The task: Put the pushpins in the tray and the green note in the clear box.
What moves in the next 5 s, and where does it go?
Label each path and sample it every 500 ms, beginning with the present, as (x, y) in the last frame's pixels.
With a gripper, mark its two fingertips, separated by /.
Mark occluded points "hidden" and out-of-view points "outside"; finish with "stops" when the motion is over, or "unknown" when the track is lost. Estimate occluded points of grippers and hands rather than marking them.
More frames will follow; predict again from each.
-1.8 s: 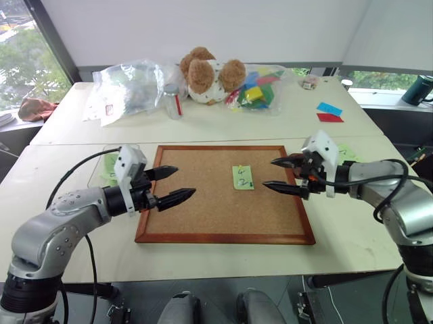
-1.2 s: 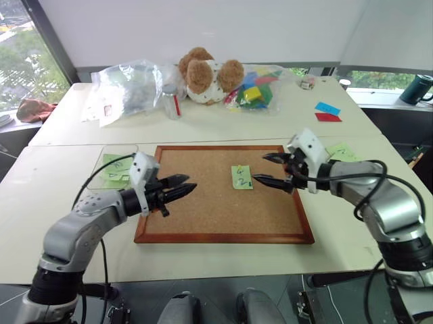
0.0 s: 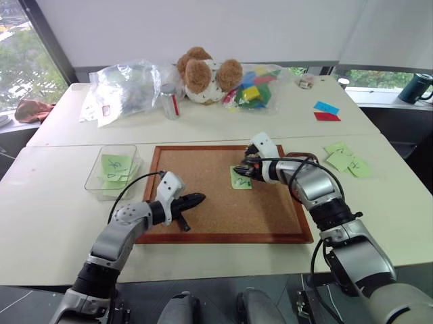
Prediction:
yellow pushpin: (238, 167) hidden hidden hidden hidden hidden hidden hidden hidden (302, 166) (302, 166)
right gripper: (240, 164)/(233, 169) (256, 150)/(253, 153) (279, 130)/(277, 132) (293, 145)/(290, 149) (293, 160)/(290, 165) (314, 155)/(296, 164) (302, 141)/(283, 156) (275, 155)/(261, 172) (262, 168)/(254, 178) (248, 182)/(246, 184) (286, 143)/(283, 145)

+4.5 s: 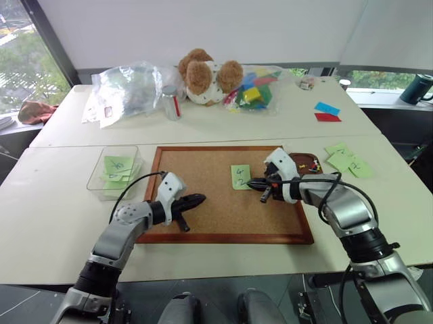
green pushpin: (249, 184) hidden hidden hidden (302, 164) hidden (302, 163) hidden hidden hidden hidden
green note marked 4 and 2: (241, 177) (241, 177) (241, 177) (241, 177) (241, 177) (241, 177) (241, 177) (241, 172) (240, 165) (239, 157) (228, 163)
left gripper: (204, 195)/(206, 197) (205, 196)/(206, 198) (205, 196)/(206, 198) (204, 196)/(206, 198) (204, 196)/(206, 198) (205, 196)/(206, 198) (204, 196)/(205, 198) (201, 192)/(204, 194) (198, 185)/(203, 189) (194, 178)/(202, 183) (221, 154)/(217, 160)
right gripper: (248, 182)/(246, 184) (286, 143)/(283, 145) (302, 154)/(300, 156) (306, 154)/(296, 160) (307, 144)/(293, 152) (253, 161)/(243, 175) (241, 174)/(232, 188) (238, 174)/(231, 185) (237, 169)/(233, 176) (236, 163)/(234, 167) (226, 170)/(224, 174)

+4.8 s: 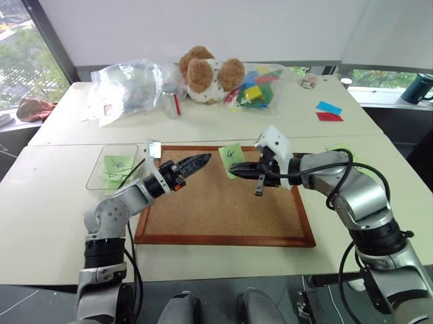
green note marked 4 and 2: (233, 161) (220, 167) (219, 167) (218, 169) (215, 170) (211, 169) (211, 170) (190, 154) (137, 142) (104, 149) (115, 163)
left gripper: (211, 155)/(208, 159) (237, 154)/(230, 163) (232, 158)/(228, 164) (226, 164)/(224, 168) (222, 164)/(221, 167) (219, 163)/(218, 166) (219, 164)/(217, 167) (197, 146)/(196, 149) (141, 135)/(141, 138) (102, 139)/(108, 140) (92, 133)/(118, 130)
right gripper: (231, 167)/(229, 170) (220, 176)/(218, 179) (218, 175)/(216, 178) (218, 169)/(217, 173) (254, 146)/(252, 149) (290, 146)/(288, 148) (301, 155)/(295, 161) (281, 152)/(274, 162) (249, 153)/(244, 167) (233, 155)/(228, 172) (235, 156)/(230, 172)

